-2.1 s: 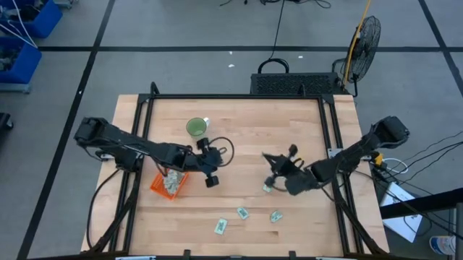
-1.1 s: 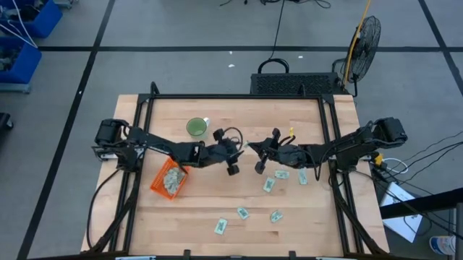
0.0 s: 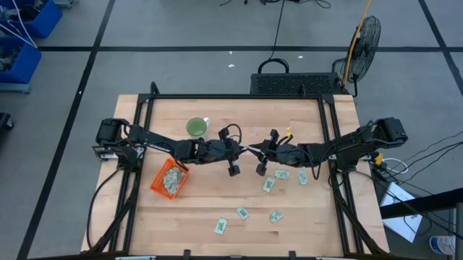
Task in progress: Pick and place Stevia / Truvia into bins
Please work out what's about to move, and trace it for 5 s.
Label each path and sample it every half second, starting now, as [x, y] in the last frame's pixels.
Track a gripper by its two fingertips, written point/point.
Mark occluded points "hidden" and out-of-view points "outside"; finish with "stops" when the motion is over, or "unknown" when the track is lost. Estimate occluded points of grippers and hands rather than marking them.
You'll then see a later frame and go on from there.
green and white sweetener packet: [245, 148] hidden hidden hidden hidden hidden [171, 182] [171, 182] [171, 182] [171, 182] hidden
green and white sweetener packet: [242, 213] [242, 213] [242, 213] [242, 213] [242, 213] [242, 213] [242, 213] [241, 211] [239, 206] [237, 202] [222, 195]
robot's left gripper: [247, 147]/[247, 148] [227, 144]/[227, 144] [172, 168]/[173, 169] [175, 171]/[178, 175] [187, 164]/[190, 168] [215, 179]/[215, 185] [231, 202]/[229, 208] [244, 207]/[242, 212] [243, 205]/[241, 210] [242, 207]/[242, 207] [206, 176]/[206, 176]
robot's right gripper: [248, 150]/[249, 147] [249, 155]/[250, 151] [251, 155]/[252, 151] [250, 155]/[252, 151] [250, 168]/[250, 164] [254, 169]/[255, 165] stops

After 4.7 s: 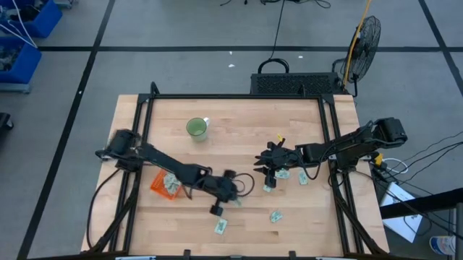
green and white sweetener packet: [237, 201] [212, 191] [188, 182] hidden hidden hidden hidden hidden hidden hidden hidden
green and white sweetener packet: [221, 226] [221, 226] [221, 226] [221, 226] [221, 226] [221, 226] [221, 226] [221, 226] [212, 215] [198, 199] hidden
robot's left gripper: [237, 199]/[237, 200] [185, 171]/[185, 171] [171, 175]/[171, 176] [172, 172]/[174, 177] [207, 194]/[207, 199] [224, 213]/[223, 217] [224, 216]/[223, 220] [222, 220]/[221, 224] [218, 218]/[218, 218] [184, 177]/[184, 177] [169, 176]/[170, 178]

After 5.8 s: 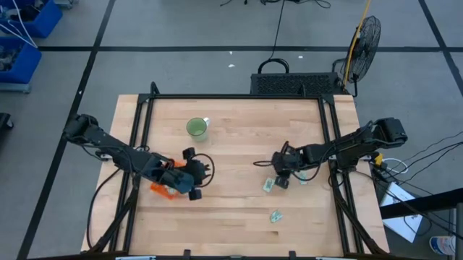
green and white sweetener packet: hidden hidden [282, 174] [282, 174] hidden hidden [248, 170] [245, 168] stops
robot's left gripper: [210, 170]/[211, 175] [210, 165]/[210, 169] [210, 159]/[211, 163] [210, 159]/[211, 163] [210, 159]/[211, 163] [213, 166]/[213, 170] [235, 172]/[234, 176] [240, 168]/[239, 172] [242, 165]/[241, 169] [242, 172]/[241, 176] [242, 169]/[241, 173]
robot's right gripper: [273, 172]/[274, 168] [284, 173]/[286, 169] [280, 174]/[282, 170] [286, 176]/[288, 173] [285, 180]/[288, 175] [271, 177]/[271, 177] [246, 171]/[246, 170] stops

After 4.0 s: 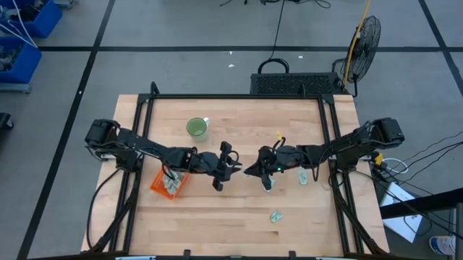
green and white sweetener packet: [245, 171] [244, 171] [244, 171] [239, 171] [233, 172] [205, 174] [177, 176] hidden hidden hidden [169, 177]
robot's left gripper: [242, 165]/[241, 169] [242, 172]/[241, 176] [242, 169]/[241, 173] [242, 171]/[242, 171] [240, 171]/[240, 171] [186, 169]/[186, 170] [169, 171]/[170, 172] [176, 171]/[176, 172] [175, 168]/[178, 173] [196, 161]/[198, 168] [212, 162]/[214, 169]
robot's right gripper: [245, 172]/[245, 171] [244, 171]/[244, 171] [244, 171]/[244, 171] [244, 172]/[244, 171] [244, 173]/[244, 168] [246, 174]/[245, 169] [246, 175]/[246, 169] [246, 175]/[246, 169] [246, 175]/[246, 169] [247, 178]/[247, 173] [273, 183]/[275, 179]

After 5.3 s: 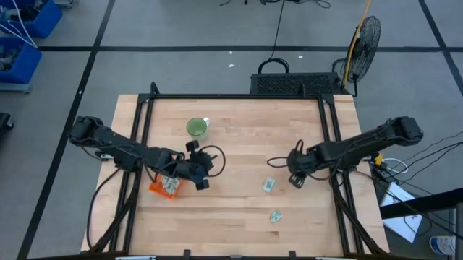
green and white sweetener packet: [302, 178] hidden hidden [269, 168] [263, 161] [260, 158] [258, 159] [255, 160] [246, 158] hidden hidden
robot's left gripper: [212, 159]/[214, 166] [212, 158]/[214, 165] [211, 158]/[214, 165] [215, 163]/[217, 170] [243, 161]/[244, 169] [254, 156]/[256, 163] [260, 157]/[262, 164] [260, 159]/[260, 160] [251, 157]/[251, 157] [187, 162]/[187, 163] [172, 173]/[173, 174]
robot's right gripper: [293, 176]/[295, 172] [299, 173]/[303, 169] [301, 174]/[304, 170] [280, 173]/[280, 172] [260, 154]/[260, 153] [260, 154]/[260, 152] [258, 155]/[259, 153] [255, 157]/[255, 156] [255, 163]/[255, 157] stops

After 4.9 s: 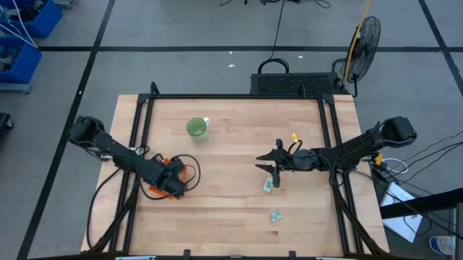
robot's left gripper: [173, 173]/[173, 174] [174, 168]/[177, 173] [191, 157]/[194, 162] [201, 155]/[204, 160] [200, 150]/[204, 155] [206, 150]/[210, 154] [215, 155]/[218, 160] stops
robot's right gripper: [256, 164]/[256, 159] [257, 165]/[258, 160] [261, 174]/[262, 168] [266, 180]/[267, 175] [271, 180]/[271, 176] [268, 179]/[268, 179] [267, 184]/[266, 181] [270, 183]/[270, 176] [268, 185]/[268, 178] [266, 182]/[266, 180] [259, 174]/[259, 174]

